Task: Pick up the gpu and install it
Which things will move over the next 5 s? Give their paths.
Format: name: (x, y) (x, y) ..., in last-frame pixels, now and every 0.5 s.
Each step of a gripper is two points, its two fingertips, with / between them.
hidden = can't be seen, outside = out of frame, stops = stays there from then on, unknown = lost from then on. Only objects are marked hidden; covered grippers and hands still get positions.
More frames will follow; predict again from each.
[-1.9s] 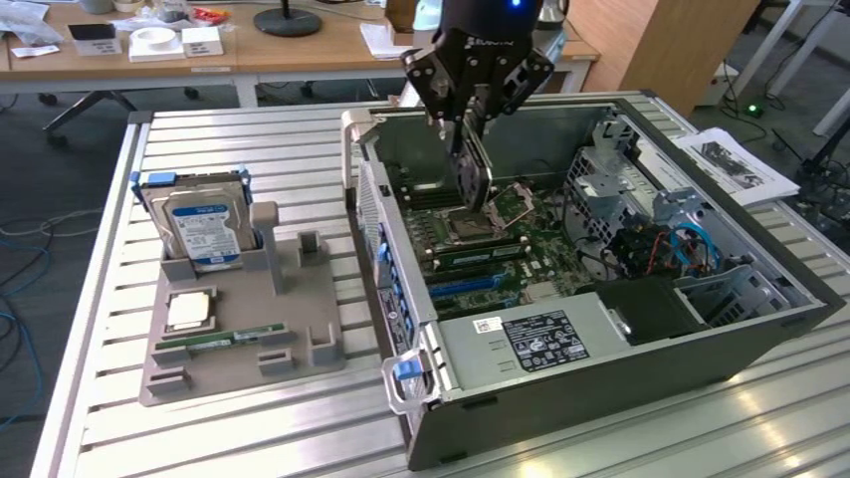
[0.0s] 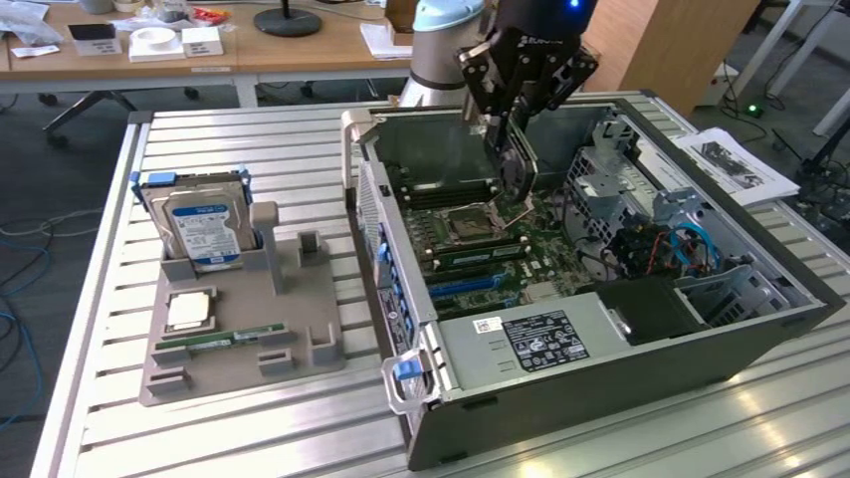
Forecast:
green graphics card with black cooler: (507, 150) (518, 148) (529, 146) (541, 145) (552, 144) (562, 143) (573, 141) (584, 140) (590, 139) stops
gripper: (508, 142)/(493, 143) (518, 141)/(503, 142) (529, 139)/(514, 140) (540, 138)/(525, 139) (551, 136)/(537, 137) (563, 135)/(549, 136) (574, 134)/(560, 135) (585, 133)/(571, 134) (594, 132)/(581, 133) stops

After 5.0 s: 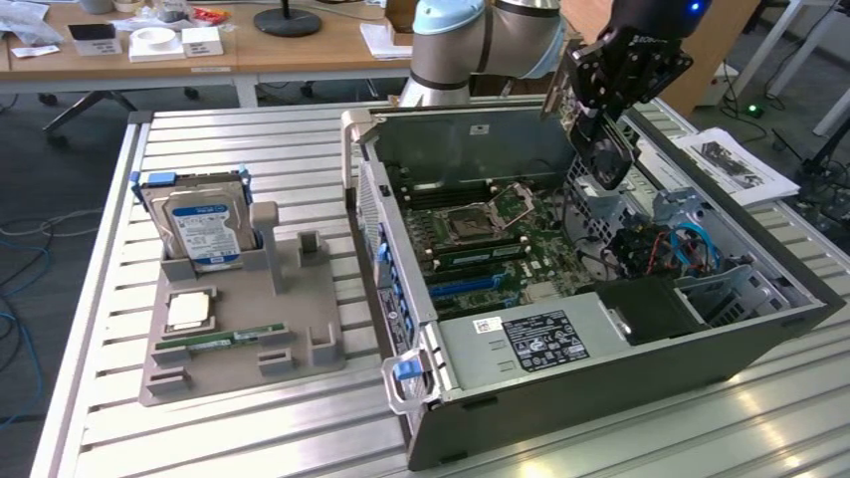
green graphics card with black cooler: (595, 138) (595, 138) (594, 138) (594, 138) (591, 138) (588, 137) (585, 137) (583, 136) (581, 135) stops

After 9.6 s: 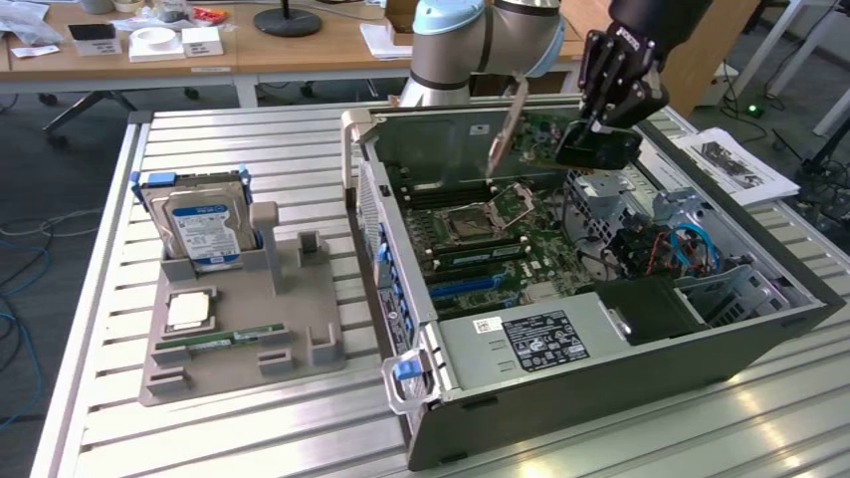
green graphics card with black cooler: (566, 139) (567, 141) (568, 143) (568, 145) (568, 146) (568, 147) (568, 148) (567, 149) (564, 150) (558, 151) (551, 152)
gripper: (578, 138)/(583, 147) (580, 139)/(585, 149) (582, 141)/(588, 150) (583, 142)/(589, 152) (584, 143)/(590, 152) (582, 143)/(589, 153) (581, 144)/(588, 153) (580, 144)/(587, 154) (577, 145)/(584, 154) (569, 146)/(576, 156) (562, 147)/(569, 157)

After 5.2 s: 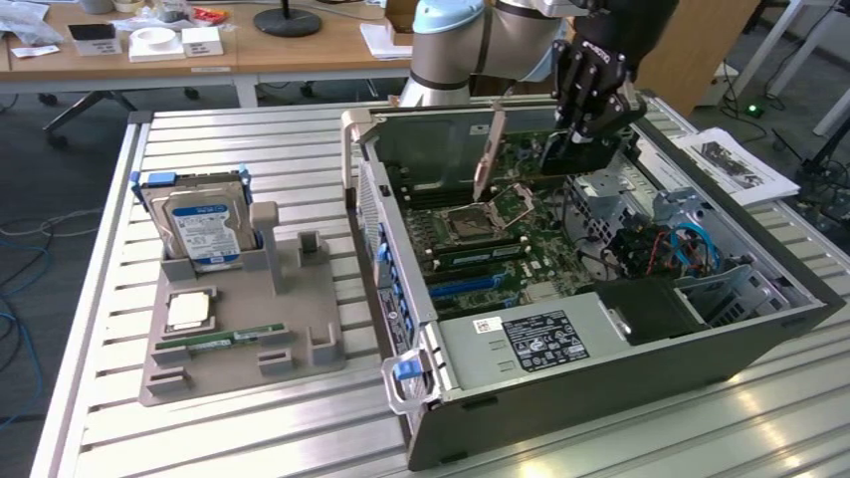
green graphics card with black cooler: (549, 153) (541, 154) (534, 155) (528, 156) (523, 158) (523, 160) (522, 162) (520, 167) (519, 172) (517, 177) (517, 181)
gripper: (559, 147)/(566, 157) (551, 148)/(558, 158) (543, 149)/(549, 159) (537, 151)/(543, 161) (532, 155)/(539, 165) (532, 155)/(538, 165) (531, 158)/(537, 167) (529, 162)/(536, 172) (527, 168)/(533, 178) (525, 173)/(531, 183) (524, 176)/(530, 186)

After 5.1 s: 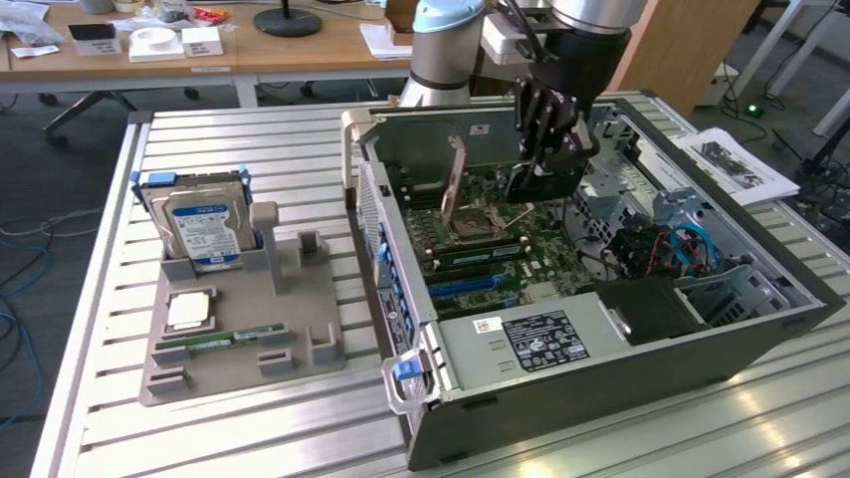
green graphics card with black cooler: (517, 182) (515, 187) (512, 191) (510, 195) (510, 199) (511, 204) (509, 209) (507, 215) (505, 218) (504, 222) (502, 226)
gripper: (524, 177)/(530, 187) (523, 181)/(529, 191) (520, 187)/(526, 197) (518, 190)/(524, 201) (517, 193)/(523, 203) (519, 198)/(524, 208) (518, 203)/(524, 213) (517, 208)/(522, 219) (515, 214)/(520, 224) (513, 218)/(519, 228) (511, 221)/(517, 232)

